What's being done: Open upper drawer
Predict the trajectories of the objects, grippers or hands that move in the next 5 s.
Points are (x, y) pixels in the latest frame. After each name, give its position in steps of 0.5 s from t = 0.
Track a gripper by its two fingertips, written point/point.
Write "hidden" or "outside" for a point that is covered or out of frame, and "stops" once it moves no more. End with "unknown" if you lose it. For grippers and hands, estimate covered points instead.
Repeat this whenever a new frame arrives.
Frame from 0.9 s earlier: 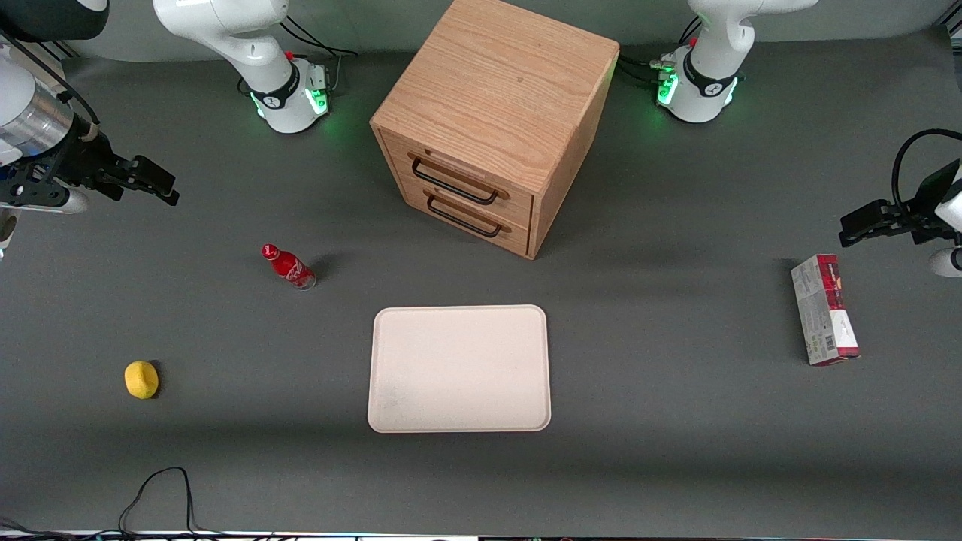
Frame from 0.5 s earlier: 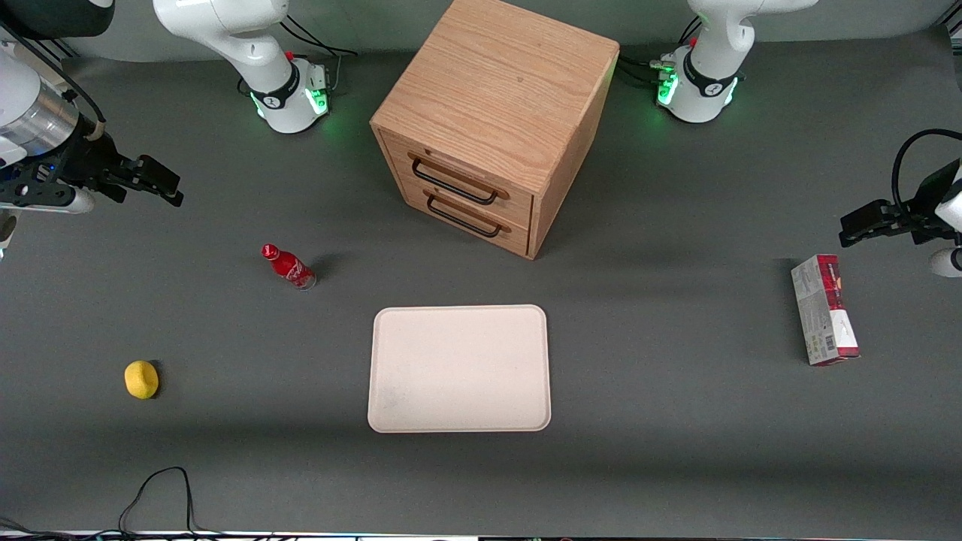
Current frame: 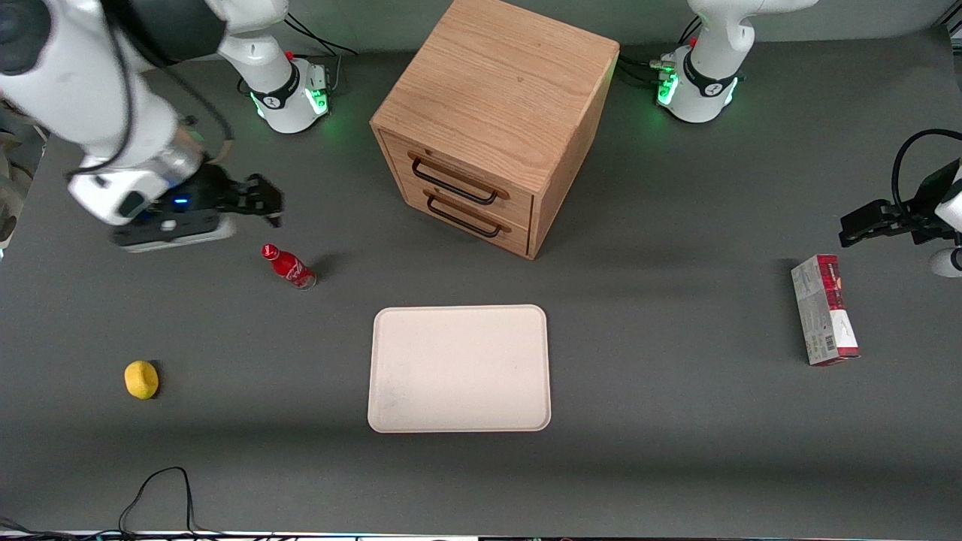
wooden upper drawer with black handle: (491, 120) (491, 120) (491, 120) (491, 120) (491, 120) (491, 120) (476, 148) (453, 187) (429, 226) (423, 238) (421, 242)
gripper: (219, 233)/(276, 223) (346, 213)/(388, 175) (411, 204)/(439, 162) (437, 218)/(462, 177) (438, 223)/(462, 182) (437, 231)/(458, 191) (414, 262)/(437, 222) (363, 304)/(393, 264) (339, 330)/(373, 292) (278, 360)/(321, 323) (159, 286)/(214, 266)

